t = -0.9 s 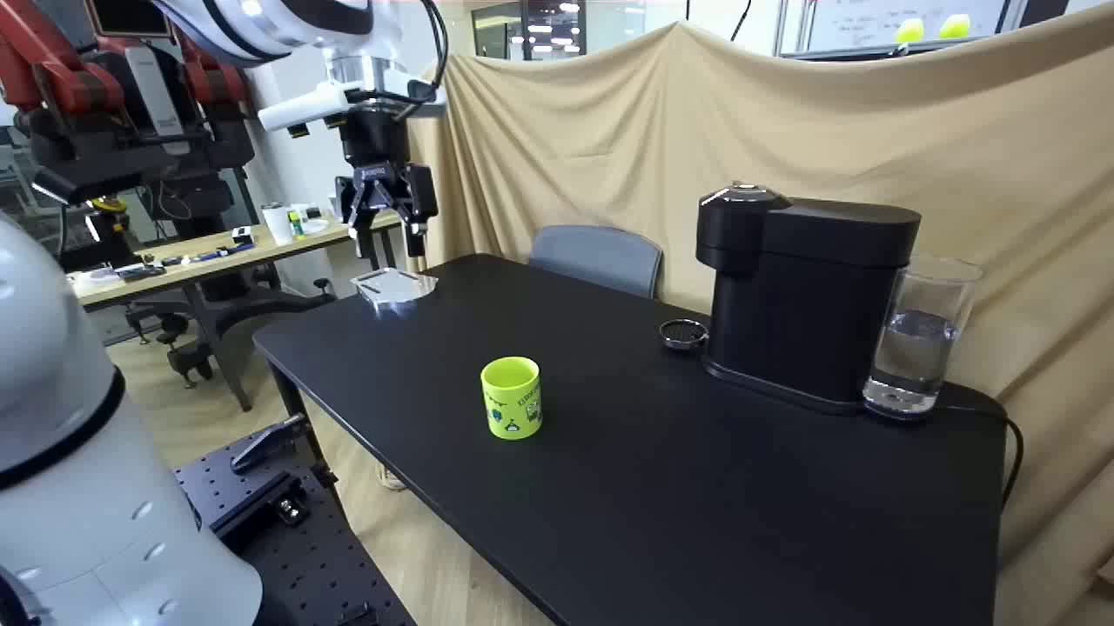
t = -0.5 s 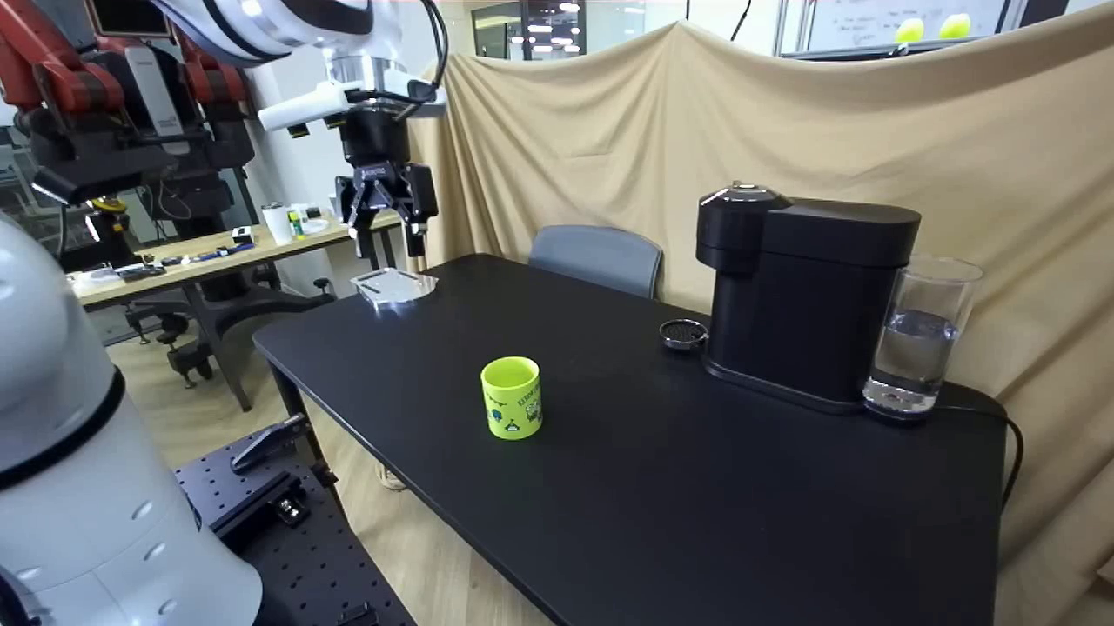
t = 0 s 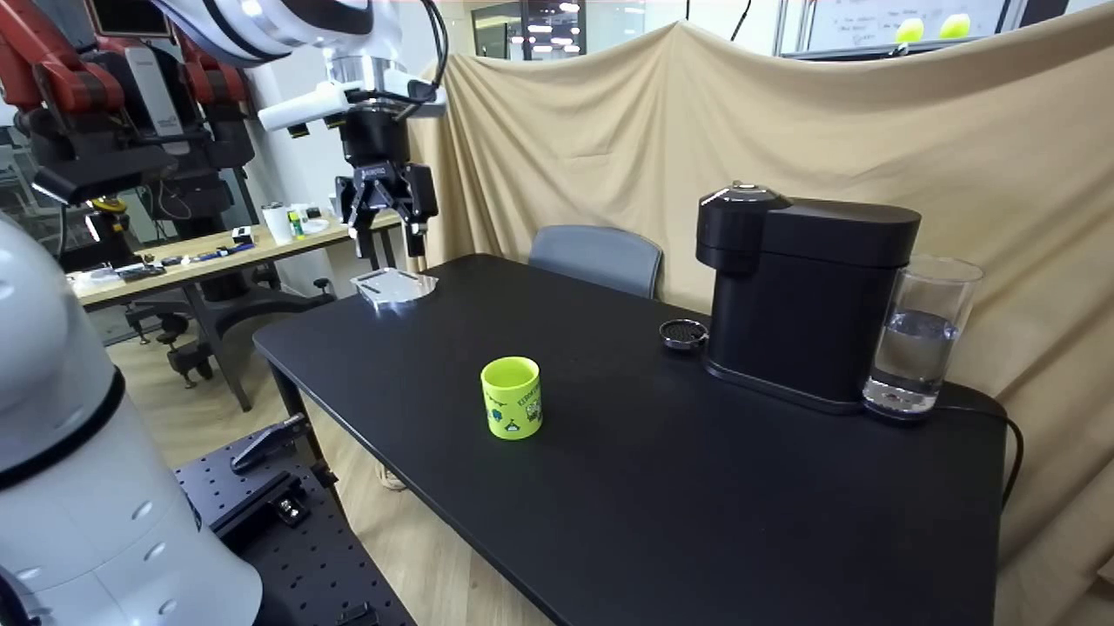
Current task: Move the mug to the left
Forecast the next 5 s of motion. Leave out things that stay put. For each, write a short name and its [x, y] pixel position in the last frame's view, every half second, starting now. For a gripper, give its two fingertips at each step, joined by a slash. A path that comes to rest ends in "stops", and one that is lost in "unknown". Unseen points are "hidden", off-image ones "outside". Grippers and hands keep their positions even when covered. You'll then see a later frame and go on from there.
lime green printed mug: [512, 398] [512, 398] [512, 398] [512, 398] [512, 398] [512, 398] [512, 398] [512, 398] [513, 398] [519, 398] [530, 357]
gripper: [417, 255]/[371, 257] [451, 268]/[401, 266] [516, 311]/[459, 308] [540, 332]/[488, 330] [530, 346]/[480, 342] [526, 341]/[476, 340] [509, 353]/[459, 351] [503, 382]/[457, 378] [499, 385]/[479, 384] [497, 382]/[492, 382] [510, 344]/[505, 344]

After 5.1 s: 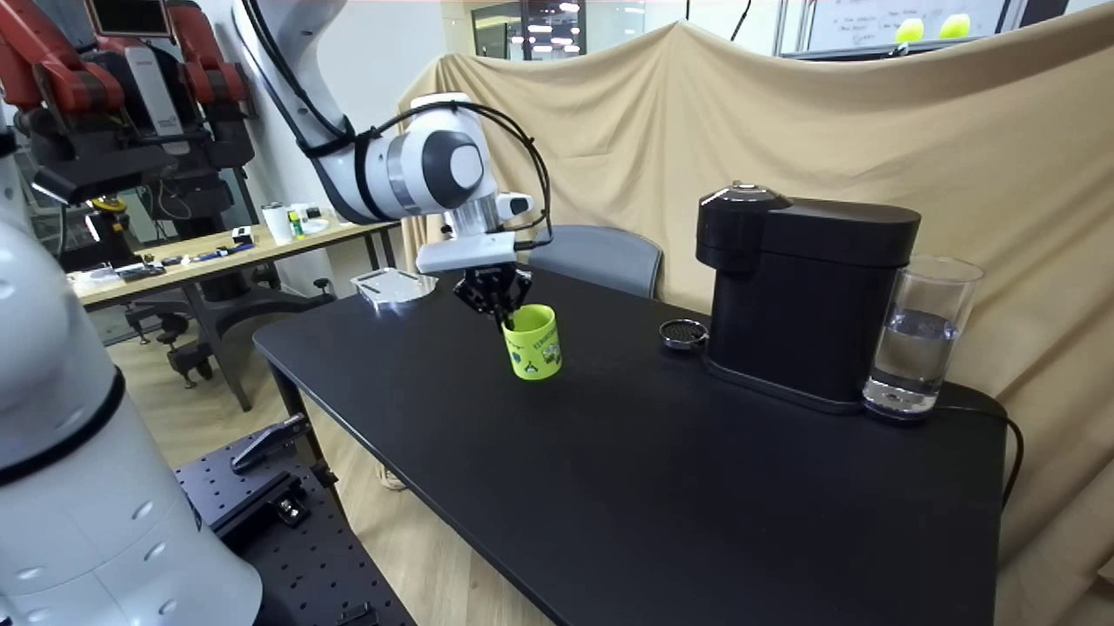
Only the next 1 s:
lime green printed mug: [533, 343] [520, 343] [508, 344]

